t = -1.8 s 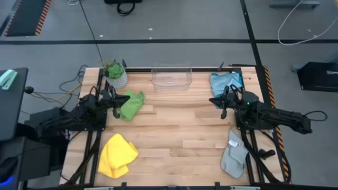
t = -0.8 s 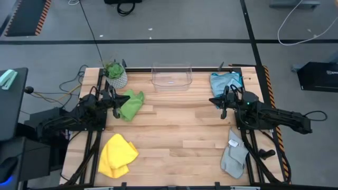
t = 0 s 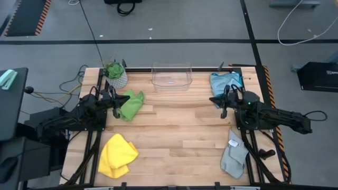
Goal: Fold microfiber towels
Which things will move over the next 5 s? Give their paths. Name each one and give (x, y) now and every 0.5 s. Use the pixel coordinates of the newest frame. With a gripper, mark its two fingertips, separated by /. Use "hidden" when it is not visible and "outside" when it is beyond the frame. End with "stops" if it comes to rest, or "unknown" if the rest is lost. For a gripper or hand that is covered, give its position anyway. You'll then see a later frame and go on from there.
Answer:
green microfiber towel: (131, 105) (131, 105) (131, 105) (131, 105) (131, 105) (131, 105) (131, 105) (131, 105) (131, 105) (131, 105) (140, 112)
robot's left gripper: (130, 97)/(130, 97) (130, 97)/(130, 97) (129, 95)/(129, 96) (129, 95)/(129, 96) (129, 95)/(129, 96) (130, 98)/(130, 98) (134, 103)/(134, 103) (134, 100)/(134, 100) stops
robot's right gripper: (209, 98)/(209, 98) (215, 93)/(215, 93) (210, 95)/(210, 94) (191, 97)/(191, 97) (173, 100)/(173, 99) (159, 109)/(159, 107) (153, 108)/(153, 104) (145, 107)/(146, 103) (138, 104)/(142, 98) (139, 103)/(141, 99) (144, 110)/(144, 109)

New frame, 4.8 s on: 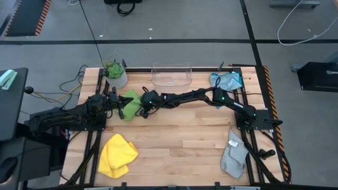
green microfiber towel: (131, 105) (149, 119) (167, 129) (174, 131) (174, 131) (174, 127) (176, 114) (168, 131) (169, 135) stops
robot's left gripper: (133, 99)/(133, 99) (134, 101)/(134, 101) (135, 106)/(135, 106) (137, 110)/(137, 110) (139, 112)/(139, 112) (140, 113)/(140, 113) (141, 113)/(141, 114) (150, 124)/(150, 128) (158, 120)/(158, 131) (159, 128)/(158, 135) (159, 137)/(159, 137)
robot's right gripper: (140, 106)/(141, 105) (155, 120)/(155, 119) (184, 133)/(184, 131) (191, 127)/(194, 120) (190, 123)/(192, 120) (186, 115)/(186, 114) (175, 117)/(175, 117) (175, 130)/(175, 129) (175, 133)/(175, 133) stops

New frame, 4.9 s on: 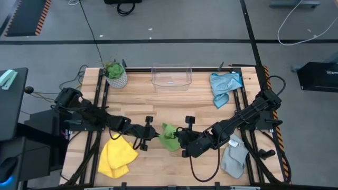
green microfiber towel: (170, 137) (168, 129) (170, 118) (169, 123) (169, 125) (168, 127) (167, 130) (166, 132) stops
robot's left gripper: (160, 136)/(159, 136) (151, 128)/(151, 128) (149, 122)/(149, 122) (149, 125)/(149, 125) (149, 128)/(149, 128) (148, 139)/(148, 139) (148, 143)/(147, 151) (145, 133)/(145, 142) (151, 133)/(150, 141) (155, 136)/(154, 144) (156, 135)/(156, 142)
robot's right gripper: (174, 133)/(174, 133) (187, 109)/(187, 109) (193, 100)/(193, 99) (195, 104)/(197, 101) (185, 143)/(187, 133) (181, 155)/(181, 146) (184, 144)/(184, 139) (185, 140)/(184, 132) stops

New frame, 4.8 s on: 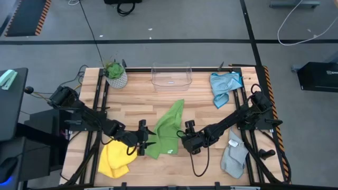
robot's left gripper: (156, 135)/(156, 143) (157, 135)/(156, 142) (157, 135)/(156, 142) (157, 134)/(157, 141) (160, 132)/(160, 140) (162, 121)/(163, 130) (165, 127)/(165, 127) (166, 129)/(166, 129) (165, 128)/(165, 128) (164, 126)/(164, 126) (156, 123)/(157, 123)
robot's right gripper: (185, 139)/(184, 133) (184, 137)/(183, 136) (185, 141)/(183, 135) (182, 136)/(182, 135) (168, 130)/(168, 129) (164, 128)/(164, 128) (172, 132)/(172, 127) (189, 129)/(190, 120) (185, 138)/(185, 129) (180, 135)/(180, 133) (187, 126)/(187, 126)

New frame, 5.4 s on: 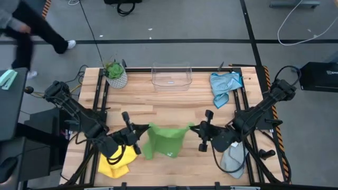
green microfiber towel: (165, 141) (158, 134) (154, 120) (161, 119) (164, 117) (165, 117) (165, 117) (165, 117) (164, 122) (162, 132) (161, 137)
robot's left gripper: (150, 126)/(150, 126) (139, 110)/(140, 110) (131, 96)/(131, 96) (125, 91)/(128, 93) (129, 100)/(133, 107) (141, 127)/(141, 127) (161, 135)/(161, 143) (170, 140)/(170, 147) (168, 146)/(168, 146) (152, 163)/(152, 163) (150, 164)/(150, 164)
robot's right gripper: (189, 128)/(189, 128) (190, 117)/(190, 117) (184, 105)/(184, 105) (183, 101)/(184, 99) (185, 113)/(189, 105) (176, 144)/(176, 137) (184, 134)/(185, 127) (187, 133)/(188, 126) (190, 129)/(191, 123) (196, 125)/(198, 120) (185, 117)/(185, 116)

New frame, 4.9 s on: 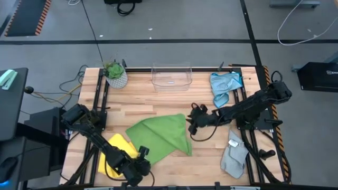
green microfiber towel: (160, 137) (163, 136) (167, 135) stops
robot's left gripper: (149, 165)/(149, 165) (149, 165)/(149, 165) (148, 166)/(148, 167) (147, 155)/(147, 159) (138, 132)/(138, 139) (139, 130)/(139, 136) (142, 130)/(141, 134) (139, 124)/(139, 125) (140, 128)/(141, 133) (141, 126)/(141, 130) (142, 125)/(142, 125)
robot's right gripper: (186, 119)/(187, 116) (180, 116)/(181, 116) (192, 104)/(192, 103) (191, 108)/(191, 107) (190, 113)/(190, 112) (189, 113)/(189, 112) (189, 113)/(189, 112) (189, 113)/(189, 113) (190, 114)/(190, 114) (189, 115)/(190, 115) (193, 115)/(193, 115)

